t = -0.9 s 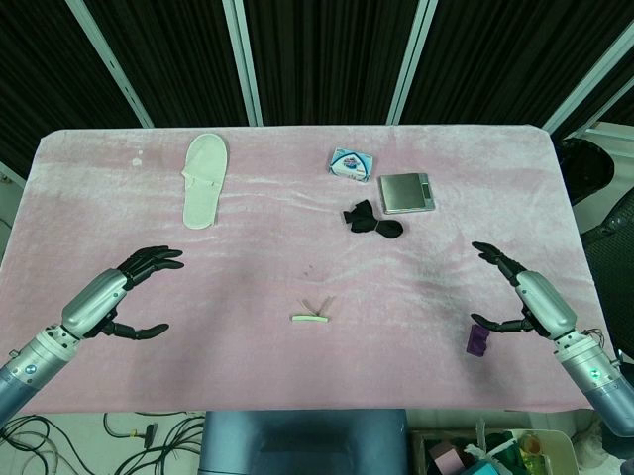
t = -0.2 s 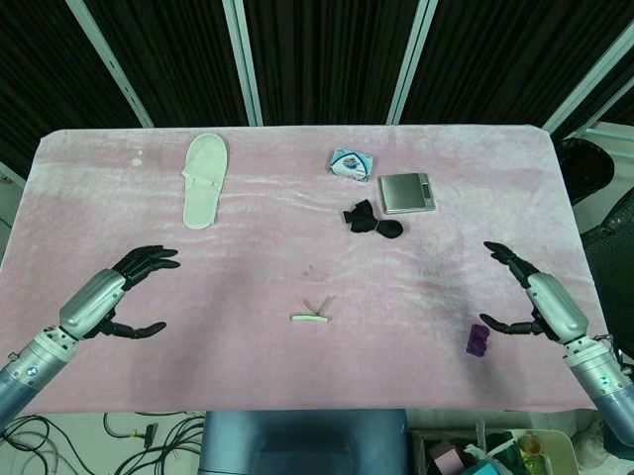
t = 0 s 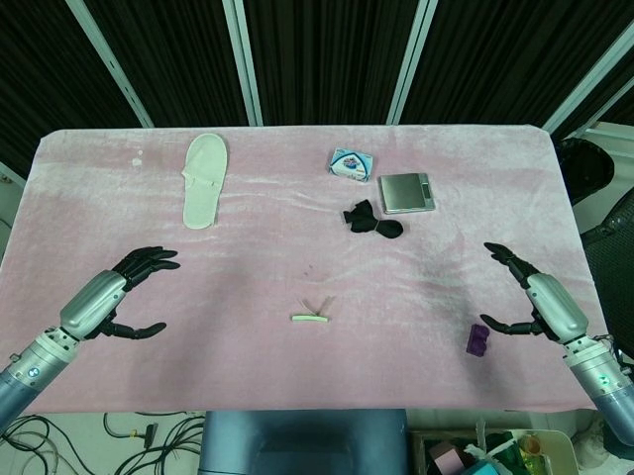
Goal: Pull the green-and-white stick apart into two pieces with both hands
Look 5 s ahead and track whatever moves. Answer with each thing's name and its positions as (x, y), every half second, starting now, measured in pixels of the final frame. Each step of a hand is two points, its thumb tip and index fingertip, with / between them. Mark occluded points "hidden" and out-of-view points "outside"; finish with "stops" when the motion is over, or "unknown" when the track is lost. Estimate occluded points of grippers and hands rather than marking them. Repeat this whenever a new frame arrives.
green-and-white stick: (310, 316) (310, 316) (310, 316) (310, 316) (310, 316) (310, 316) (310, 315) (312, 314) (310, 288) (313, 277) (317, 278)
small white strip: (325, 306) (325, 306) (325, 306) (325, 306) (325, 306) (325, 306) (326, 306) (329, 311) (330, 284) (334, 274) (338, 276)
left robot hand: (166, 325)/(180, 265) (184, 316)/(201, 258) (251, 310)/(275, 261) (286, 328)/(309, 288) (296, 329)/(314, 298) (295, 322)/(307, 303) (297, 315)/(301, 307) (301, 311)/(303, 305) (299, 283)/(302, 278) (302, 272)/(305, 267) (306, 274)/(309, 269)
right robot hand: (480, 316)/(483, 243) (486, 317)/(490, 245) (500, 292)/(501, 225) (490, 294)/(488, 227) (490, 298)/(489, 232) (492, 301)/(492, 236) (489, 303)/(488, 240) (488, 302)/(486, 238) (458, 303)/(442, 239) (412, 296)/(387, 236) (375, 294)/(351, 249)

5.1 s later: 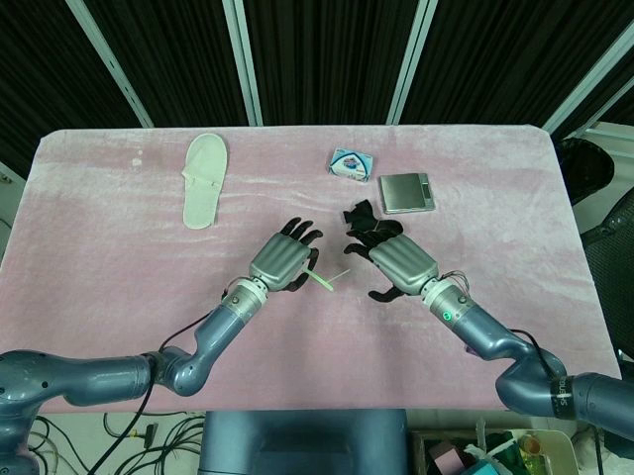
green-and-white stick: (318, 278) (322, 283) (323, 285) (322, 286) (322, 286) (323, 287) (325, 288) (323, 277) (286, 275) (274, 283) (278, 283)
small white strip: (339, 276) (343, 281) (344, 283) (343, 283) (342, 284) (344, 286) (346, 286) (353, 275) (399, 272) (393, 295) (390, 301)
left robot hand: (307, 274)/(310, 269) (311, 278)/(314, 273) (312, 279)/(315, 274) (311, 280)/(314, 275) (311, 280)/(314, 275) (313, 281)/(316, 276) (314, 281)/(317, 277) (308, 278)/(311, 273) (275, 270)/(278, 265) (262, 284)/(268, 270) (247, 299)/(265, 251)
right robot hand: (369, 294)/(345, 252) (355, 291)/(338, 263) (350, 292)/(340, 275) (347, 288)/(341, 277) (344, 287)/(342, 280) (343, 288)/(341, 283) (344, 289)/(342, 284) (359, 276)/(357, 271) (403, 272)/(401, 267) (399, 298)/(394, 284) (417, 309)/(396, 256)

